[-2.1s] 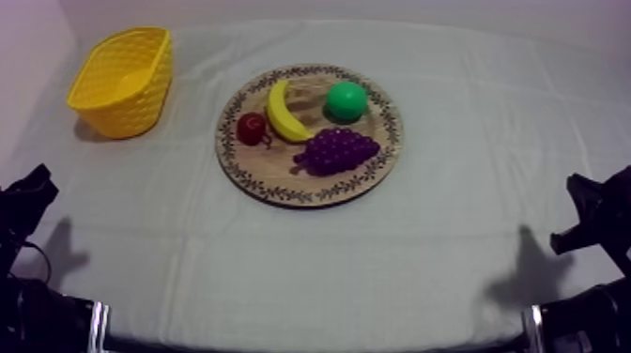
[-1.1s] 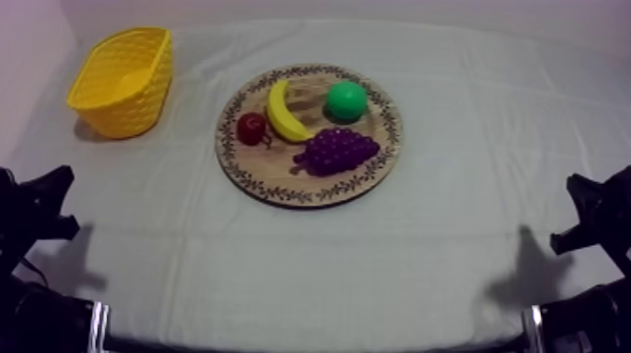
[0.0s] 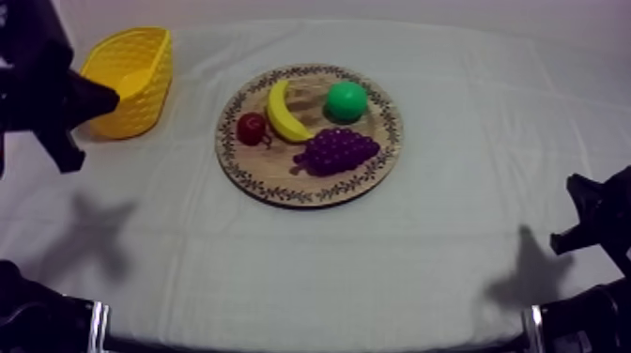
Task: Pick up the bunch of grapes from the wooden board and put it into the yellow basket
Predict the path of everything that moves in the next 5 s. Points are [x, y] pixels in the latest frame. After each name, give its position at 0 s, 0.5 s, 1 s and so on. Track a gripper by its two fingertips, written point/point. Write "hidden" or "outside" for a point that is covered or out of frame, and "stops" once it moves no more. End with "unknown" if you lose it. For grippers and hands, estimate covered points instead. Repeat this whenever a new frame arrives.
robot's left gripper: [112, 108]/[112, 108] [188, 75]/[188, 75] [286, 85]/[286, 85] [332, 90]/[335, 99] [319, 82]/[335, 128] [315, 87]/[336, 139] [319, 102]/[341, 150] [323, 112]/[344, 160] [328, 124]/[348, 171] [331, 134]/[347, 171] [334, 129]/[350, 164]

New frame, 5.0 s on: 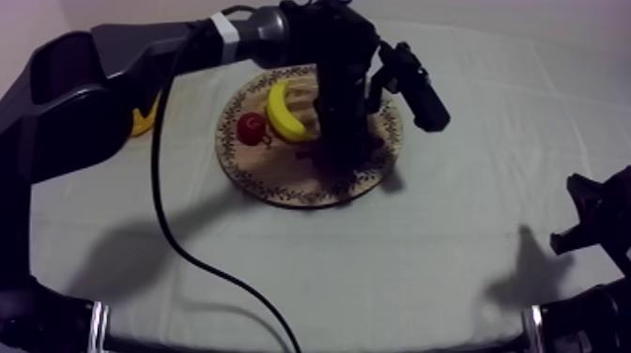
purple grape bunch: [342, 149] [340, 112] [339, 74] [286, 41] [222, 9] [167, 15] [122, 23] [121, 42] [120, 61] [122, 77] [138, 80]
robot's left gripper: [334, 129]/[350, 164] [331, 90]/[350, 129] [324, 47]/[349, 89] [279, 21]/[308, 52] outside/[239, 15] [144, 5]/[178, 12] [99, 21]/[131, 22] [88, 29]/[120, 30] [104, 56]/[135, 57] [104, 78]/[140, 78] [96, 68]/[135, 67]

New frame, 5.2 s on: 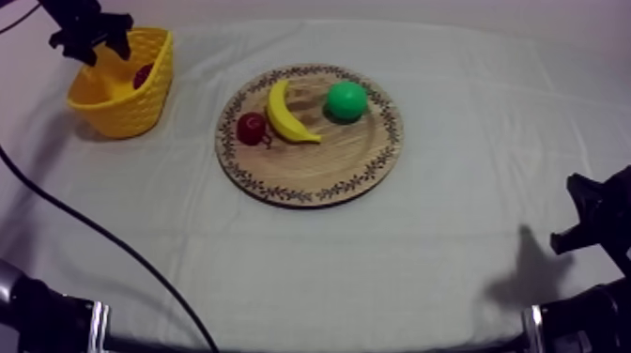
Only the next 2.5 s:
robot's left gripper: [92, 61]/[129, 60] [72, 56]/[109, 56] [56, 74]/[87, 76] [52, 144]/[66, 143] [61, 188]/[61, 188] [54, 178]/[54, 178]

